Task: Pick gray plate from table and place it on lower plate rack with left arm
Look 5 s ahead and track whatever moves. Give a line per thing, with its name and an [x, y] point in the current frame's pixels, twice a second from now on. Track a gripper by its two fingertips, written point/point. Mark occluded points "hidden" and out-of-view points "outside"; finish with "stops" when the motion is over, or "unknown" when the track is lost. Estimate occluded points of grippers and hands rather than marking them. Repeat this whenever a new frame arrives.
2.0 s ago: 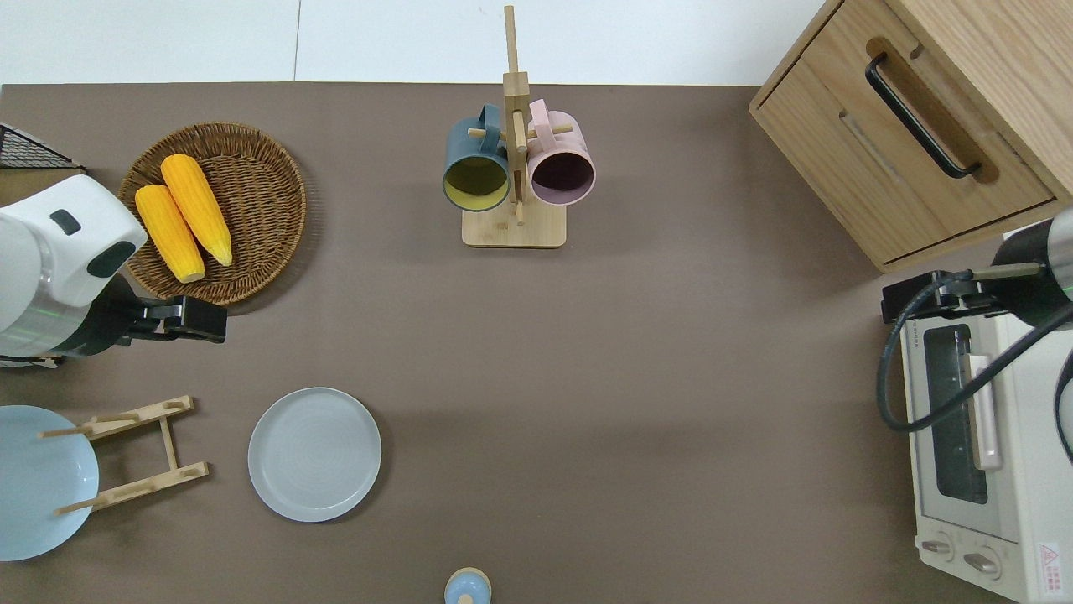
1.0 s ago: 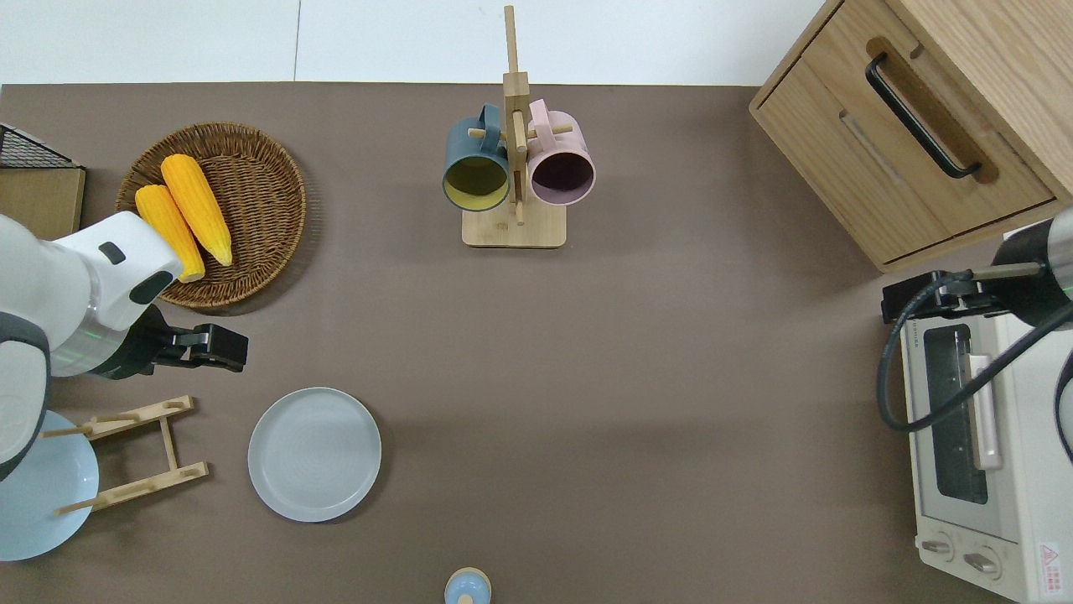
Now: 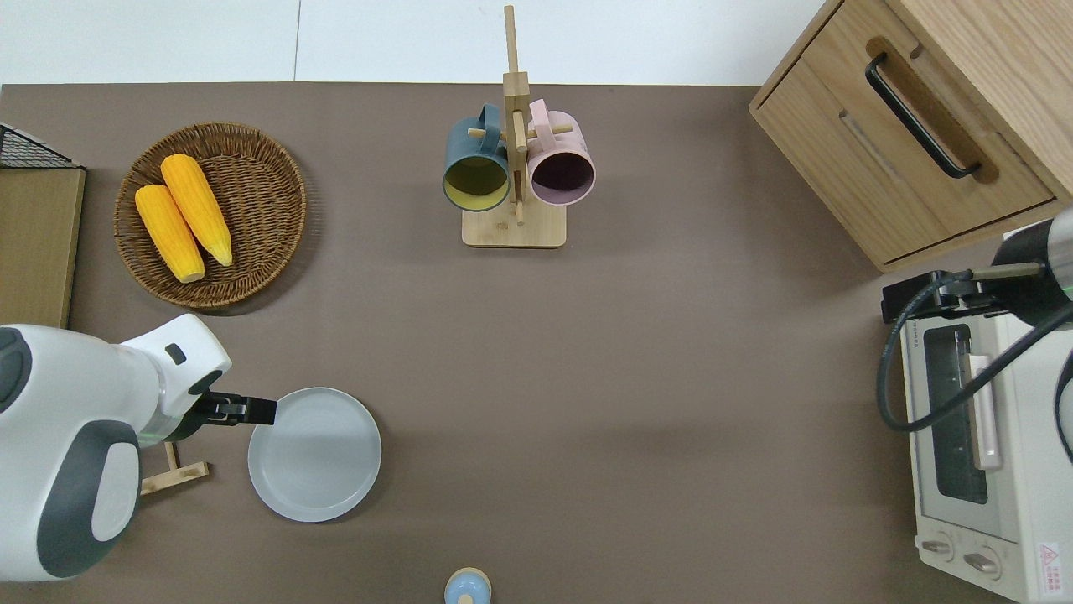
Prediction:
gray plate: [315, 455] [315, 455] [315, 455] [315, 455] [315, 455] [315, 455] [321, 453] [322, 451] [316, 451] [307, 451] [292, 458]
robot's left gripper: [265, 414]/[196, 411] [275, 441]/[208, 437] [280, 443]/[214, 439] [286, 446]/[222, 443] [299, 442]/[238, 439] [300, 443]/[243, 440] [276, 441]/[265, 440] [273, 441]/[271, 441] [264, 444]/[263, 444] [246, 449]/[244, 449] [227, 454]/[226, 454]

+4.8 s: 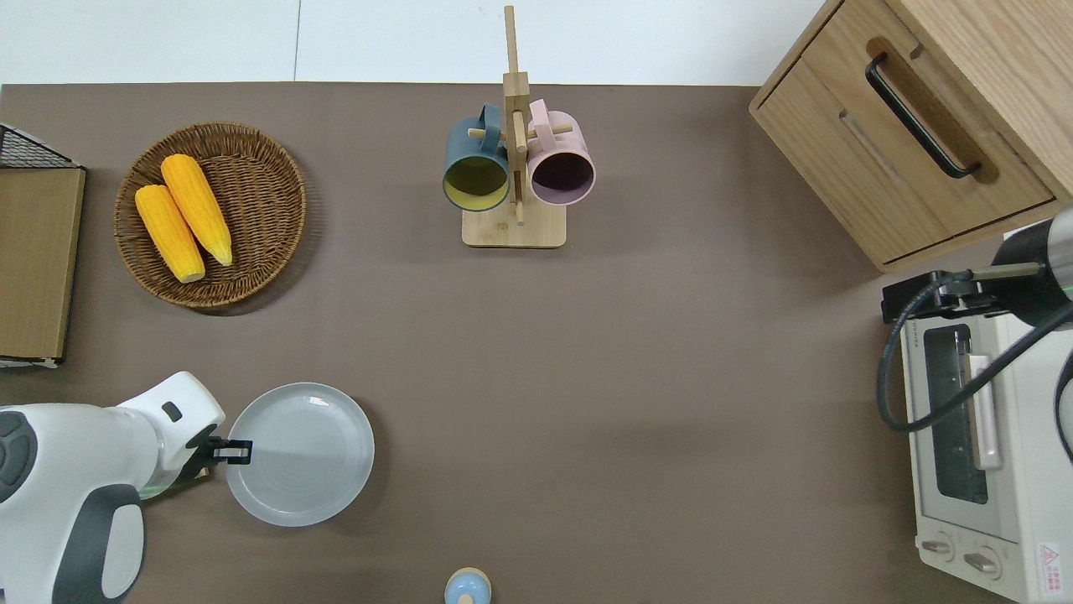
gray plate: [300, 455] [279, 462] [234, 469] [195, 474] [143, 480] hidden hidden hidden hidden hidden hidden
robot's left gripper: [235, 450]/[233, 450] [208, 459]/[207, 459] [161, 465]/[159, 465] [109, 477]/[107, 477] [63, 495]/[61, 495] outside outside outside [12, 501]/[10, 502] [37, 498]/[35, 498] [54, 483]/[52, 484]

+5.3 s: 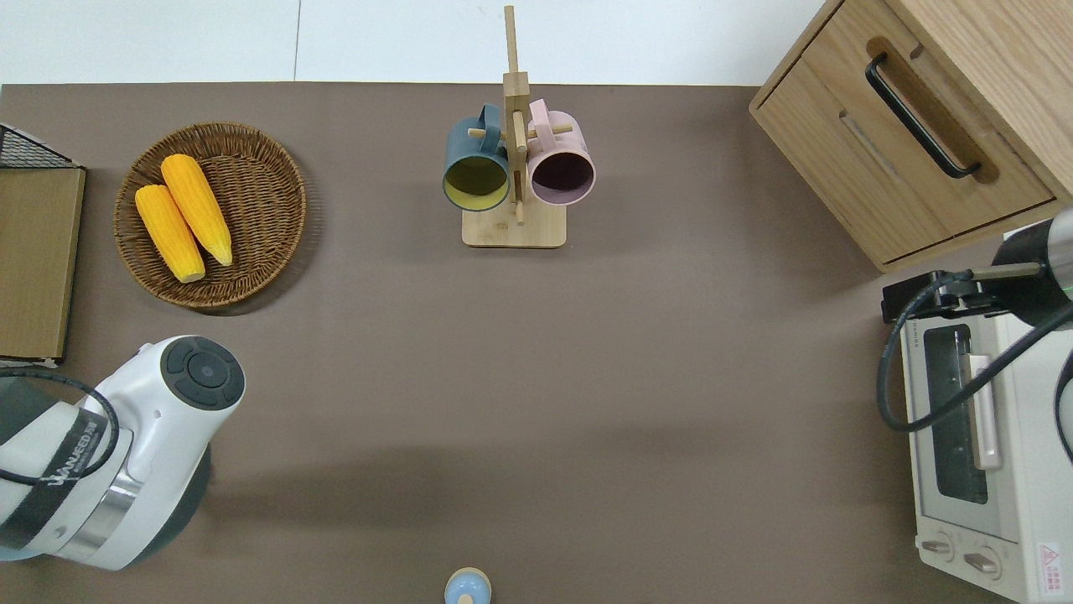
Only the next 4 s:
robot's left gripper: [50, 481]/[48, 481] [49, 480]/[47, 480] [49, 475]/[41, 477] [84, 459]/[5, 478] [90, 430]/outside [153, 408]/[54, 444] [231, 394]/[139, 423] [268, 369]/[183, 379] [256, 369]/[171, 375]

